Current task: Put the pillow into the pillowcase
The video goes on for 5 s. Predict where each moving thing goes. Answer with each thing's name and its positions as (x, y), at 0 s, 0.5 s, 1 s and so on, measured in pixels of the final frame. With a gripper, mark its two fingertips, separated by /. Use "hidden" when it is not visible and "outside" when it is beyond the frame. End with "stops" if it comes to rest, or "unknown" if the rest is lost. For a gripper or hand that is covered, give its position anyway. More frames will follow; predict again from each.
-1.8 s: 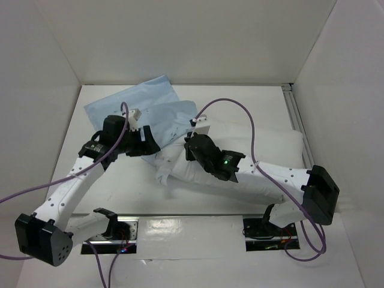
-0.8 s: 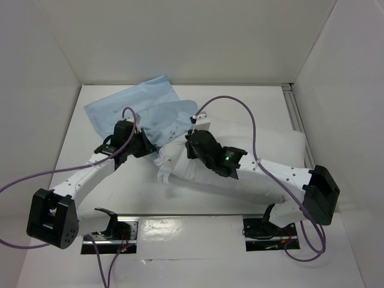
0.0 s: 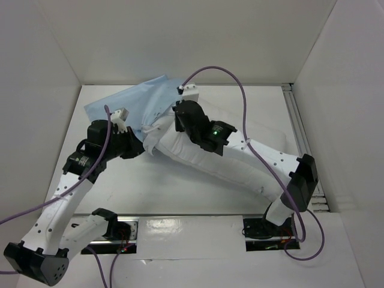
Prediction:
white pillow: (217, 146) (219, 144) (220, 144) (219, 144) (217, 143) (216, 144) (199, 157) (190, 164) (184, 165) stops
light blue pillowcase: (137, 108) (134, 114) (135, 113) (135, 115) (133, 118) (131, 119) (129, 112) (125, 113) (123, 113) (127, 116) (124, 114)
robot's left gripper: (147, 147)/(147, 147) (146, 143)/(146, 143) (154, 160)/(154, 160) (146, 133)/(158, 133) (149, 111)/(165, 109) (173, 110)/(173, 110) (197, 110)/(197, 110) (175, 116)/(189, 119) (161, 103)/(175, 106) (171, 102)/(171, 102) (156, 90)/(175, 91)
robot's right gripper: (179, 115)/(179, 115) (177, 124)/(177, 124) (175, 114)/(175, 114) (168, 127)/(185, 125) (236, 104)/(258, 110) (251, 130)/(251, 130) (226, 150)/(226, 150) (216, 155)/(216, 155) (213, 159)/(213, 159) stops

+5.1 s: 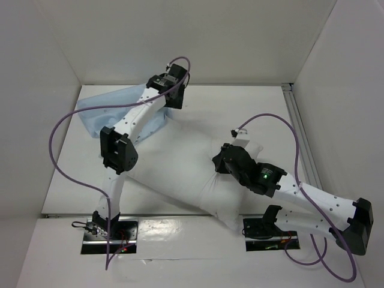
white pillow: (184, 166) (184, 166) (185, 167) (189, 168) (192, 168) (196, 162) (201, 157) (204, 155) stops
light blue pillowcase: (122, 113) (129, 114) (139, 116) (140, 117) (138, 117) (139, 109) (141, 104) stops
robot's left gripper: (157, 103)/(173, 106) (166, 104)/(166, 104) (183, 101)/(183, 101) (161, 116)/(177, 116) (105, 156)/(117, 147) (104, 161)/(116, 151) (114, 147)/(125, 141) (117, 150)/(121, 146) (118, 142)/(127, 135) (119, 134)/(123, 131) (119, 130)/(119, 130)
robot's right gripper: (214, 159)/(214, 159) (214, 159)/(214, 159) (215, 159)/(215, 159) (213, 158)/(232, 159) (179, 146)/(200, 136) (165, 159)/(166, 158) (185, 133)/(185, 133) (188, 136)/(188, 136) stops

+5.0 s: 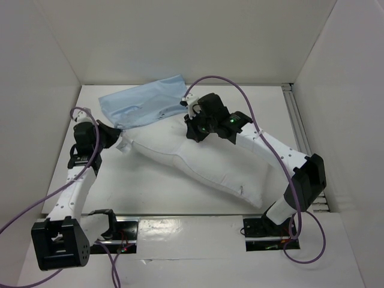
white pillow: (204, 155) (205, 137) (212, 124) (221, 116) (210, 142) (222, 149) (214, 162) (210, 162) (215, 152) (221, 141) (226, 135)
light blue pillowcase: (143, 103) (135, 102) (131, 103) (140, 99) (145, 108) (147, 116) (154, 112) (157, 112) (150, 111) (142, 111) (135, 111)
robot's left gripper: (118, 130)/(118, 130) (121, 133)/(121, 133) (123, 133)/(123, 133) (131, 129)/(131, 129) (135, 136)/(135, 136) (133, 145)/(137, 144) (127, 137)/(142, 129) (133, 132)/(146, 122) (136, 125)/(136, 125) (108, 118)/(108, 118) (106, 122)/(106, 122)
robot's right gripper: (188, 135)/(188, 135) (195, 114)/(195, 114) (200, 99)/(200, 99) (220, 84)/(220, 84) (214, 113)/(214, 113) (225, 125)/(225, 125) (205, 118)/(226, 112) (191, 163)/(211, 155) (209, 166)/(210, 165) (240, 128)/(240, 128) (219, 131)/(237, 131)

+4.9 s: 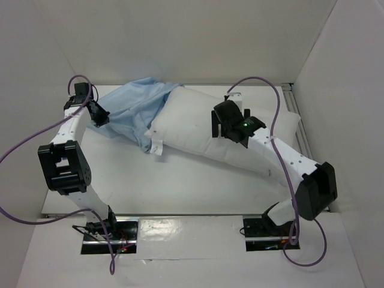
white pillow: (226, 132) (229, 148) (228, 149) (229, 150) (236, 157) (239, 160) (241, 162) stops
light blue pillowcase: (134, 111) (136, 113) (137, 113) (133, 113) (138, 114) (138, 111) (126, 106) (121, 110) (123, 109) stops
robot's left gripper: (107, 122)/(107, 122) (104, 116)/(104, 116) (100, 122)/(112, 113) (122, 130)/(137, 124) (136, 134)/(136, 134) (121, 103)/(121, 103) (98, 82)/(98, 82) (93, 72)/(93, 72) (92, 73)/(92, 73) (91, 74)/(91, 74) (90, 75)/(90, 75)
robot's right gripper: (219, 130)/(241, 130) (234, 146)/(234, 146) (207, 123)/(230, 124) (184, 122)/(203, 118) (196, 128)/(215, 125) (194, 139)/(212, 135) (167, 115)/(186, 108) (154, 130)/(169, 119) (137, 152)/(154, 141) (124, 149)/(140, 140) (134, 133)/(134, 133)

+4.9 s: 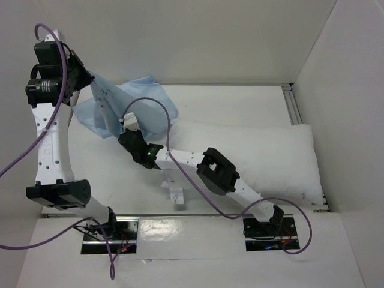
light blue pillowcase: (125, 108) (131, 114) (133, 118) (135, 122) stops
robot's left gripper: (91, 76)/(91, 76) (93, 91)/(93, 91) (119, 142)/(130, 139) (154, 134)/(170, 137) (168, 134)/(178, 136) (171, 136)/(175, 136) (162, 125)/(162, 125) (150, 114)/(150, 114) (148, 100)/(148, 100) stops
robot's right gripper: (132, 134)/(132, 134) (174, 118)/(174, 118) (196, 108)/(196, 108) (197, 108)/(197, 108) (199, 108)/(199, 108) (199, 108)/(199, 108) (198, 109)/(198, 109) (190, 104)/(190, 104) (176, 91)/(192, 90) (176, 130)/(196, 125) (196, 139)/(196, 139)

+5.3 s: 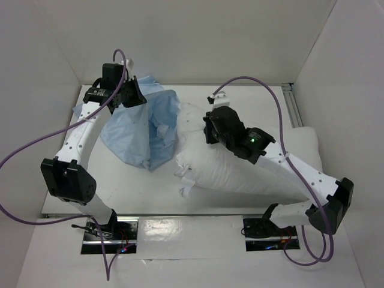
white pillow: (246, 156) (234, 156) (226, 155) (223, 153) (223, 151) (224, 150) (225, 150) (225, 150) (225, 149) (224, 145) (223, 146)
light blue pillowcase: (136, 123) (134, 122) (131, 122) (130, 121) (129, 119) (128, 116) stops
robot's left gripper: (146, 101)/(146, 101) (146, 102)/(146, 102) (144, 111)/(144, 111) (144, 121)/(144, 121) (145, 125)/(145, 125) (136, 135)/(152, 134) (133, 152)/(143, 147) (141, 146)/(146, 143) (137, 138)/(137, 138) (146, 164)/(146, 164) (141, 130)/(157, 129)
robot's right gripper: (205, 130)/(205, 130) (189, 139)/(189, 139) (176, 125)/(176, 125) (175, 121)/(175, 121) (177, 121)/(177, 121) (181, 116)/(181, 116) (180, 116)/(180, 116) (180, 116)/(180, 116) (179, 115)/(179, 115) (178, 114)/(178, 114) (177, 118)/(177, 118)

